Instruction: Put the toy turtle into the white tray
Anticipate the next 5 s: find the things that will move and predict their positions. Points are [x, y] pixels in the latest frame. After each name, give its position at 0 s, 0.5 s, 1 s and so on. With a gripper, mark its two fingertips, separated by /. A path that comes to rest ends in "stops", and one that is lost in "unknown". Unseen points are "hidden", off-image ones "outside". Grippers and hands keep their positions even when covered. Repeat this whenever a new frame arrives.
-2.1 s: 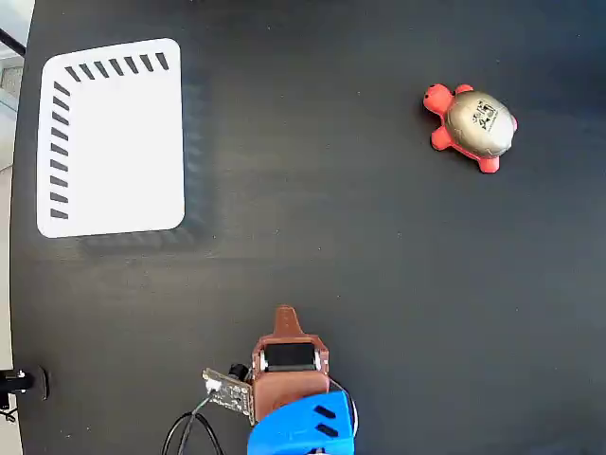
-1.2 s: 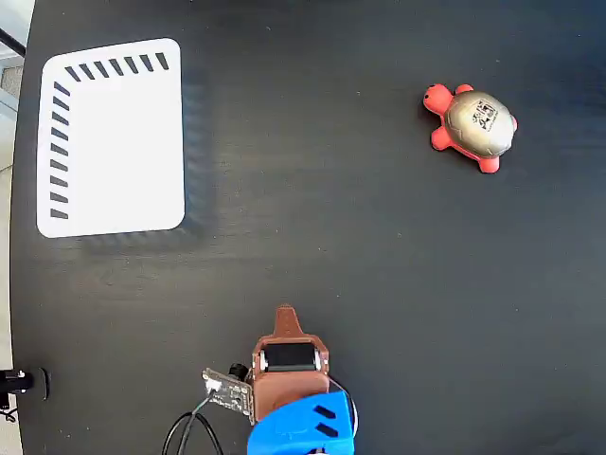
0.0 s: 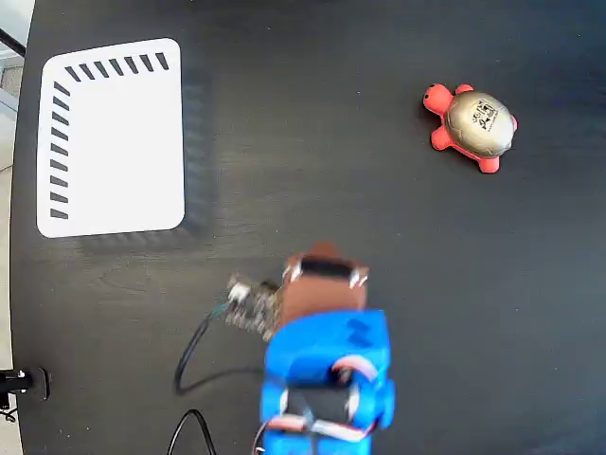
brown robot gripper: [325, 244]/[320, 277] [413, 181]/[402, 218] [452, 146]/[432, 194] [486, 114]/[458, 173] [515, 86]/[480, 155] [510, 89]/[474, 157] [506, 89]/[470, 158] [502, 92]/[467, 158] [494, 99]/[466, 158] [488, 107]/[464, 159] [488, 106]/[468, 155]

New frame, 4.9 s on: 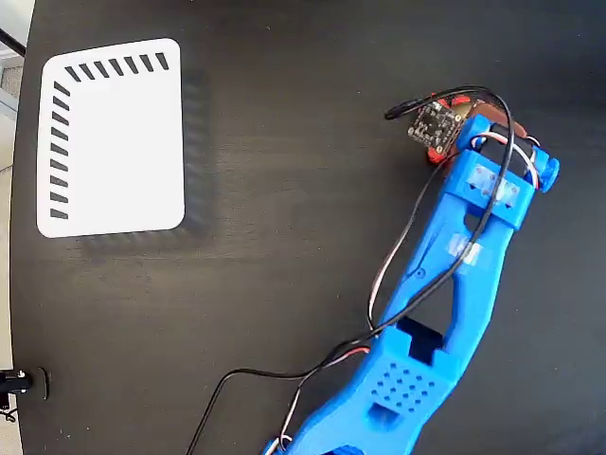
red toy turtle with gold shell: [469, 136] [477, 115] [377, 97] [148, 160] [48, 176] [53, 157] [85, 130] [102, 127] [101, 137] [97, 138] [119, 125]
brown robot gripper: [483, 112]/[463, 160] [495, 90]/[474, 142] [392, 60]/[383, 121] [139, 129]/[160, 180] [31, 148]/[64, 195] [38, 128]/[69, 177] [72, 97]/[99, 153] [92, 94]/[114, 150] [90, 104]/[114, 160] [83, 99]/[110, 163] [80, 94]/[109, 164]

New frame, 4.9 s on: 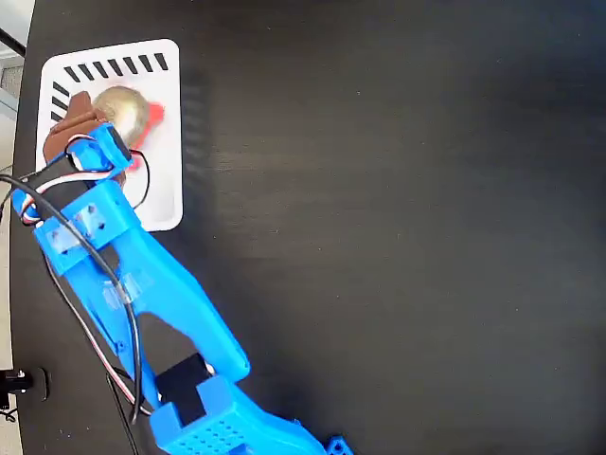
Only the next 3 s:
brown robot gripper: [80, 93]/[110, 164] [76, 103]/[106, 168] [73, 136]/[98, 186] [216, 208]/[228, 253] [277, 271]/[280, 294] [283, 305]/[284, 312] [288, 305]/[289, 312]

